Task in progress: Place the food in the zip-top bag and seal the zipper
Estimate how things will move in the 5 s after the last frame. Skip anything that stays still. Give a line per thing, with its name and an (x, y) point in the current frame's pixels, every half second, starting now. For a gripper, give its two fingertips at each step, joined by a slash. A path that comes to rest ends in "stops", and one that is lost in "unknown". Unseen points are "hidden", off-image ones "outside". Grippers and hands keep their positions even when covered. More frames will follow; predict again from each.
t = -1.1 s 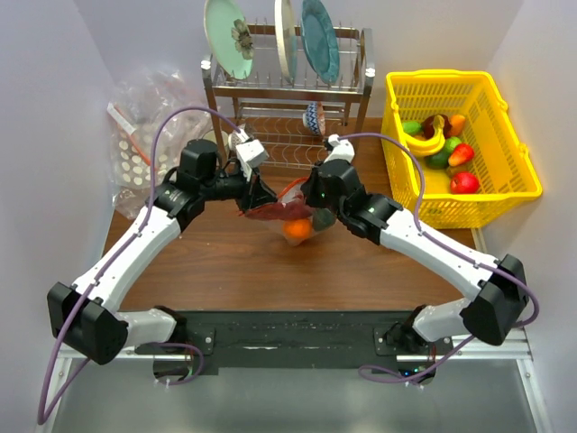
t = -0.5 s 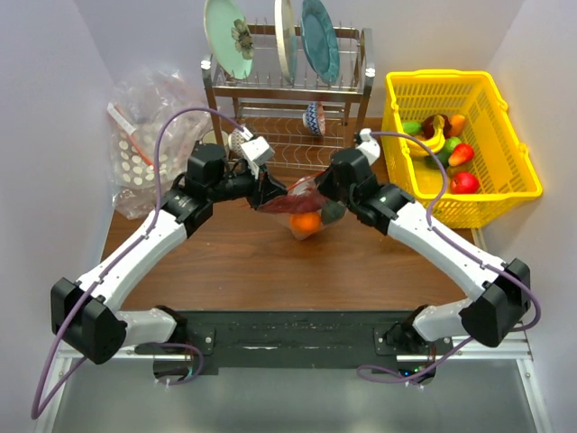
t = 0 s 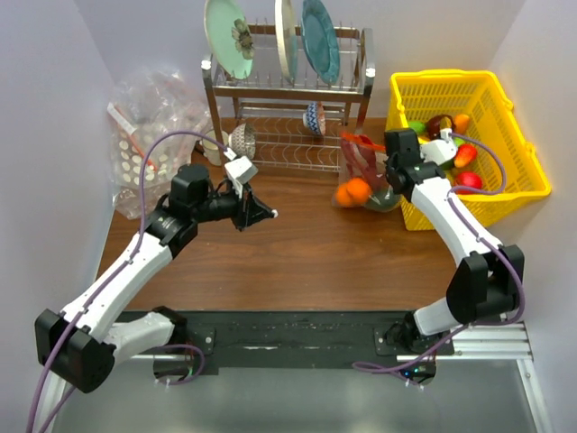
clear zip-top bag with red zipper: (365, 175) (361, 176) (356, 177) (335, 182) (315, 204) (314, 203) (317, 197) (318, 192) (318, 190) stops
orange fruit: (357, 190) (351, 188) (342, 189) (320, 193) (296, 213) (298, 218) (304, 219) (310, 217) stops
dark green avocado: (381, 200) (375, 199) (366, 200) (339, 208) (310, 229) (305, 220) (306, 205) (306, 195) stops
red toy lobster: (362, 164) (357, 167) (350, 169) (335, 179) (315, 202) (314, 205) (317, 204) (320, 201) stops
yellow banana bunch: (433, 143) (435, 164) (433, 174) (432, 173) (428, 172) stops
robot's left gripper: (272, 212)/(272, 212) (276, 212)/(276, 212) (274, 184)/(274, 184) (268, 180)/(268, 180) (257, 179)/(257, 179) (246, 179)/(246, 179) (250, 179)/(250, 179) (257, 167)/(257, 167) (259, 166)/(259, 167) (258, 172)/(258, 172) (257, 171)/(257, 171)
robot's right gripper: (400, 166)/(400, 166) (400, 169)/(400, 169) (370, 165)/(371, 165) (347, 167)/(347, 167) (319, 187)/(319, 187) (304, 184)/(304, 184) (315, 163)/(315, 163) (328, 156)/(329, 156) (307, 148)/(326, 146) (329, 158)/(348, 155) (329, 192)/(330, 192)

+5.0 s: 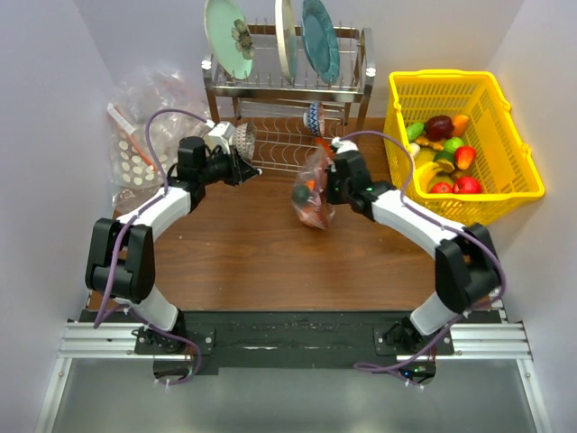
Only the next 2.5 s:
clear zip-top bag with red zipper: (315, 188) (283, 184) stops
orange fruit: (310, 215) (292, 213) stops
red toy lobster: (318, 198) (276, 190) stops
robot's left gripper: (257, 171)/(257, 171) (255, 176)/(255, 176) (240, 184)/(243, 184) (225, 194)/(240, 194) (218, 194)/(241, 196) (214, 205)/(237, 205)
robot's right gripper: (326, 193)/(326, 193) (310, 168)/(315, 167) (330, 192)/(355, 190) (339, 205)/(371, 207) (352, 204)/(385, 207) (357, 209)/(390, 213)

